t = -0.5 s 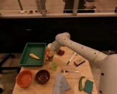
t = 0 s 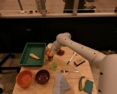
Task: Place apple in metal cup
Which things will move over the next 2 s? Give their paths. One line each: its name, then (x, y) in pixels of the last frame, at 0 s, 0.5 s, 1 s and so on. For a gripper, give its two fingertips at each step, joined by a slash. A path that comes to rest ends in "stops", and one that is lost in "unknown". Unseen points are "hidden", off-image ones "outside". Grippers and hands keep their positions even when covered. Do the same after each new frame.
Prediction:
robot's right gripper: (50, 53)/(50, 52) (50, 53)/(50, 52) (50, 53)/(50, 52) (50, 54)/(50, 51) (50, 57)/(51, 48)

